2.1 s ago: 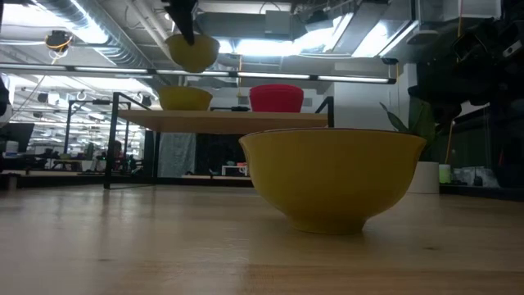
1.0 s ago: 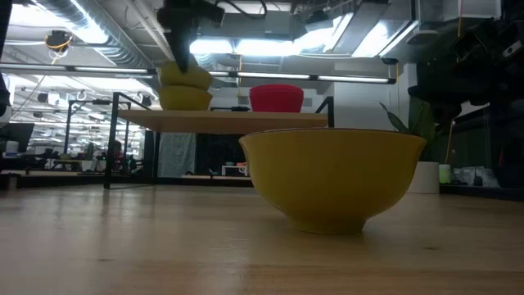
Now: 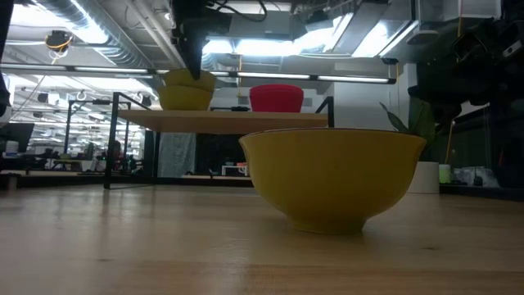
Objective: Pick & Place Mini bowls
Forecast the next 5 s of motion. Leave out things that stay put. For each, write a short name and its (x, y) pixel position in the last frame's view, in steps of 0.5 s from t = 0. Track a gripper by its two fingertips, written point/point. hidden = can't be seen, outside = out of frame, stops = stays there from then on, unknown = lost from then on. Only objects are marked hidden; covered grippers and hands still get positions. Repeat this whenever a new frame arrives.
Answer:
robot's left gripper: (196, 79)/(196, 79) (187, 82)/(187, 82) (190, 82)/(190, 82) (199, 65)/(201, 65) (198, 63)/(198, 63) (191, 76)/(191, 76) (195, 76)/(195, 76) (201, 56)/(201, 56) (186, 50)/(186, 50) (173, 57)/(174, 57) (170, 58)/(170, 58)

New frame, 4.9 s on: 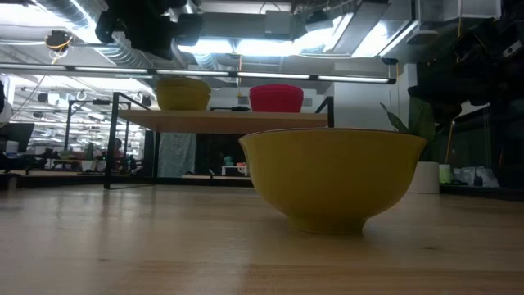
robot's left gripper: (170, 58)/(170, 58) (186, 66)/(186, 66) (208, 50)/(208, 50) (206, 72)/(206, 72) (196, 82)/(197, 82) (233, 27)/(233, 27) outside outside outside (255, 7)/(204, 14) (282, 98)/(233, 116)

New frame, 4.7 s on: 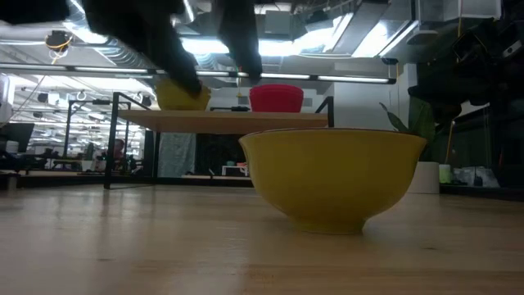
yellow mini bowl: (332, 176) (332, 176) (333, 176) (335, 174) (325, 136) (319, 54) hidden hidden hidden hidden (224, 1)
robot's left gripper: (257, 71)/(203, 85) (290, 109)/(243, 126) (303, 159)/(259, 180) (281, 173)/(276, 176) (270, 141)/(269, 141) outside outside outside outside outside outside

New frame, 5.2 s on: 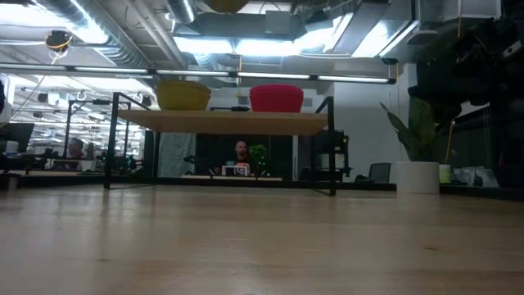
yellow mini bowl: (224, 1) (221, 14) (206, 29) (200, 34) (201, 25) (198, 37) (194, 48) (187, 61) (183, 75) (183, 83) (183, 84)
robot's left gripper: outside (236, 6)/(236, 6) (214, 27)/(214, 27) (210, 30)/(210, 30) (212, 22)/(212, 22) (202, 28)/(202, 28) (200, 34)/(200, 34) (195, 55)/(195, 55) (183, 75)/(183, 75) (187, 81)/(188, 80) (187, 81)/(188, 81)

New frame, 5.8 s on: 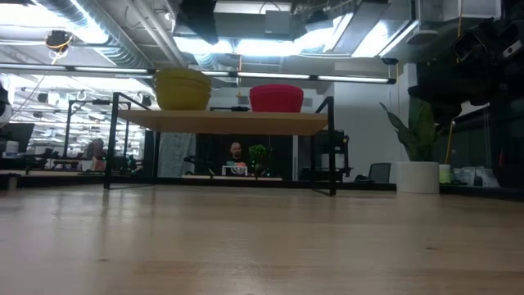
yellow mini bowl: (183, 93) (183, 93) (183, 93) (171, 90) (154, 91) (150, 92) (154, 93) stops
yellow mini bowl: (183, 85) (183, 85) (183, 85) (169, 83) (150, 84) (145, 85) (149, 88) stops
yellow mini bowl: (184, 100) (184, 100) (184, 100) (174, 96) (161, 96) (157, 97) (160, 98) stops
robot's left gripper: (213, 46)/(215, 44) (228, 32)/(231, 29) (233, 67)/(235, 66) (200, 101)/(200, 98) (166, 99)/(165, 95) (165, 95)/(163, 92) (167, 85)/(166, 82) (170, 75)/(169, 74) (177, 59)/(176, 58) (170, 54)/(170, 54) (167, 47)/(167, 48)

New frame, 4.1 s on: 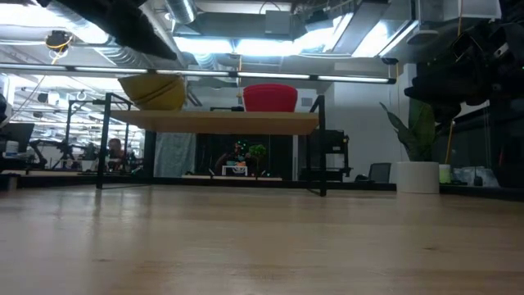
robot's left gripper: (177, 58)/(176, 57) (170, 50)/(170, 50) (163, 53)/(163, 54) (167, 61)/(166, 62) (172, 77)/(172, 77) (177, 81)/(177, 81) (181, 83)/(181, 83) (180, 84)/(180, 84) (177, 80)/(177, 80) (170, 74)/(170, 74) (167, 76)/(167, 76)
robot's right gripper: (413, 85)/(406, 94) (413, 85)/(406, 94) (413, 85)/(406, 94) (413, 85)/(406, 94) (413, 85)/(406, 94) (413, 85)/(406, 94) (413, 85)/(406, 94) (413, 85)/(406, 94) (413, 85)/(406, 94) (402, 76)/(401, 89) (371, 6)/(371, 18)

